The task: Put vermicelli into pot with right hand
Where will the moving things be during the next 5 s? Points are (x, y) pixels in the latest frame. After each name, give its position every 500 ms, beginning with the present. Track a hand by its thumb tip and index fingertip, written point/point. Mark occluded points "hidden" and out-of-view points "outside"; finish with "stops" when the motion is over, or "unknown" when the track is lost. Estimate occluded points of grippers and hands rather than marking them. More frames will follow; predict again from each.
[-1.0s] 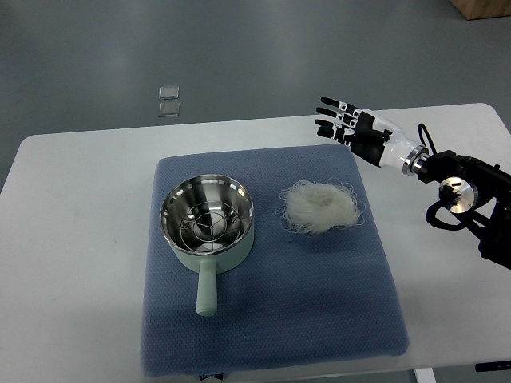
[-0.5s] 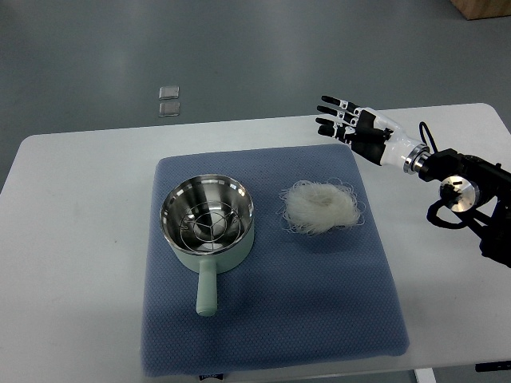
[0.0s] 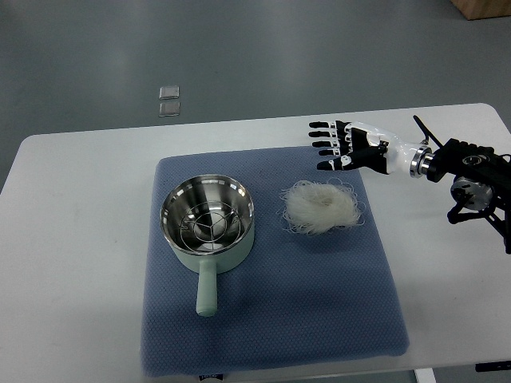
white vermicelli bundle: (321, 207) (321, 207) (321, 207) (320, 209) (320, 203) (321, 185) (301, 142) (219, 136) (197, 178) (199, 197) (200, 214)
black and white robot hand: (318, 167)/(310, 124) (316, 190)/(297, 145) (314, 212)/(284, 166) (322, 228)/(288, 183) (324, 225)/(294, 182) (320, 201)/(302, 162) (301, 152)/(285, 112) (223, 146)/(197, 100) (199, 187)/(169, 146) (205, 192)/(170, 147) (214, 178)/(170, 120)

